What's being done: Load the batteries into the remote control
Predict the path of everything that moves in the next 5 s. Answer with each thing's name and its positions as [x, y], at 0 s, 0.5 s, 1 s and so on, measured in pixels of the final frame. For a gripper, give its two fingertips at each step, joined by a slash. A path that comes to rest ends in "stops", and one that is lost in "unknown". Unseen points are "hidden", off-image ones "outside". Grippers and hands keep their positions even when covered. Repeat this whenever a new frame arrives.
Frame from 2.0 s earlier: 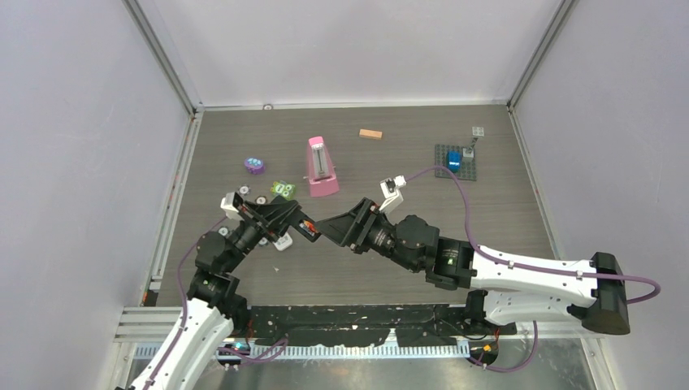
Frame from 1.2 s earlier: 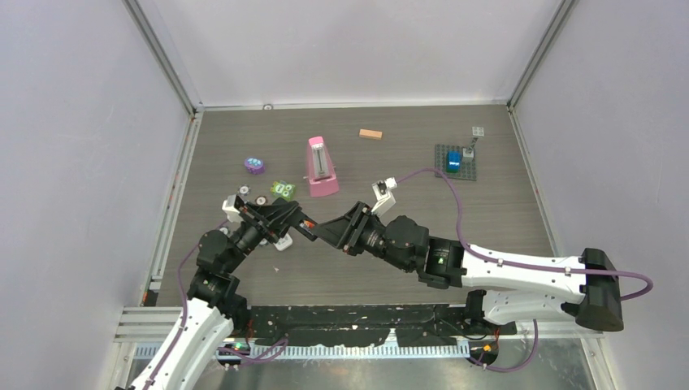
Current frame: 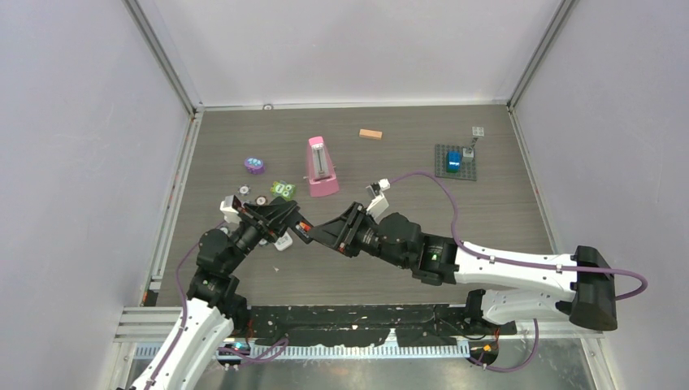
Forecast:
black remote control: [293, 221] [293, 223] [296, 225] [301, 231] [304, 238] [303, 238] [302, 239] [301, 241] [300, 245] stops
red and orange battery: [305, 227] [305, 231] [309, 240] [313, 256] [312, 265] stops
robot's left gripper: [298, 205]/[296, 202] [299, 206]/[297, 203] [299, 207]/[298, 204] [312, 213]/[311, 211] [315, 222]/[315, 222] [315, 222]/[314, 222] [312, 221]/[312, 221] [311, 226]/[312, 225] [309, 229]/[310, 228] stops
robot's right gripper: [309, 233]/[313, 235] [307, 235]/[310, 238] [306, 231]/[320, 239] [302, 251]/[315, 247] [304, 256]/[308, 253] [304, 256]/[307, 254] [346, 244]/[364, 241] [412, 243]/[441, 248] [403, 249]/[430, 249] [404, 237]/[419, 239] [400, 240]/[413, 240]

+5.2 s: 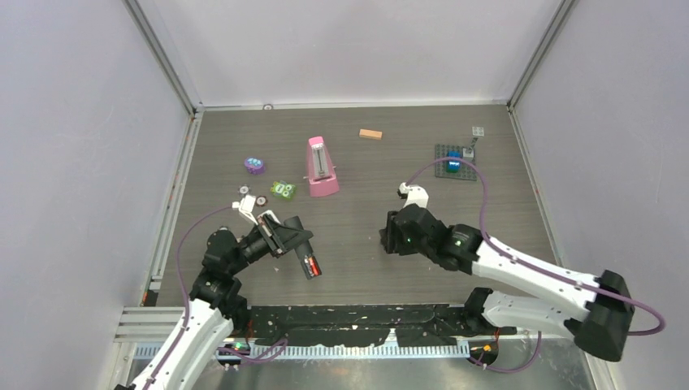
black battery cover: [384, 239] [328, 255] hidden hidden hidden hidden hidden hidden hidden hidden [314, 252]
robot's left gripper: [310, 233]/[311, 232] [307, 225]/[308, 224] [306, 226]/[307, 224] [307, 227]/[308, 226] [308, 228]/[309, 226] [308, 227]/[308, 225] [305, 226]/[306, 225] [304, 229]/[305, 227] [303, 228]/[304, 226] [306, 225]/[307, 223] [308, 220]/[308, 218]
robot's right gripper: [384, 241]/[397, 239] [328, 260]/[341, 254] [314, 266]/[327, 258] [312, 266]/[324, 257] [311, 263]/[323, 255] [310, 262]/[323, 254] [308, 260]/[320, 252] [307, 260]/[319, 253] [307, 259]/[319, 251] [302, 252]/[322, 241] [303, 243]/[332, 228]

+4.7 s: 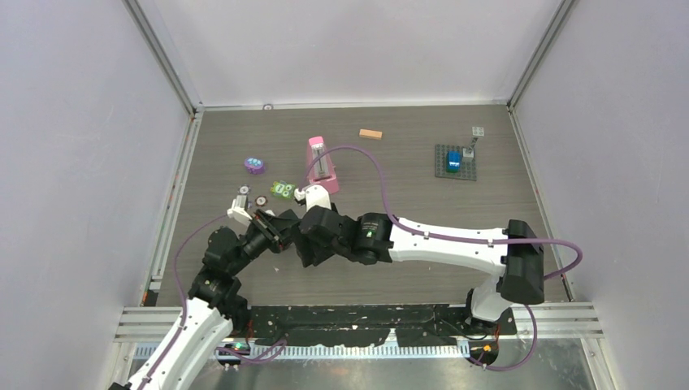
black remote control: [301, 236] [303, 235] [303, 232] [300, 232] [297, 232] [299, 240] [294, 241] [293, 244] [326, 237] [389, 219] [384, 214]
black battery cover: hidden [314, 252] [314, 249] [311, 250] [306, 251] [305, 262] [299, 265] [298, 268] [329, 258] [389, 237] [388, 227]
robot's left gripper: [307, 223]/[307, 220] [308, 220]/[308, 218] [309, 216]/[308, 213] [307, 215]/[306, 213] [306, 213]/[306, 211] [310, 220]/[310, 219] [307, 224]/[308, 225] [308, 227]/[308, 228] [308, 225]/[307, 234] [283, 239]/[300, 232] [267, 253]/[290, 242]
robot's right gripper: [301, 250]/[324, 236] [307, 240]/[335, 227] [313, 247]/[326, 248] [309, 243]/[312, 244] [303, 243]/[306, 244] [309, 244]/[320, 243] [293, 262]/[301, 251] [289, 262]/[292, 257] [294, 257]/[297, 255] [379, 227]/[384, 226] [391, 223]/[396, 222]

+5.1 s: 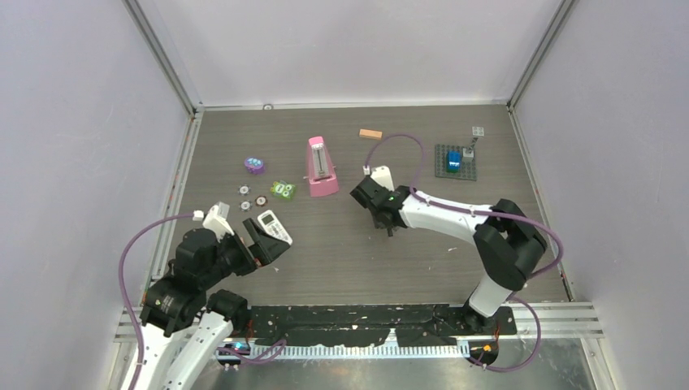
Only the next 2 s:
black remote control: [382, 213] [359, 218] [352, 221] stops
black battery cover: [388, 226] [364, 231] [357, 233] stops
robot's left gripper: [265, 254]/[288, 243] [248, 265]/[275, 250] [239, 264]/[267, 252] [229, 262]/[257, 256] [214, 269]/[242, 268]
robot's right gripper: [386, 220]/[390, 219] [361, 224]/[366, 222] [343, 233]/[365, 226] [388, 213]/[419, 209] [567, 224]/[583, 228]

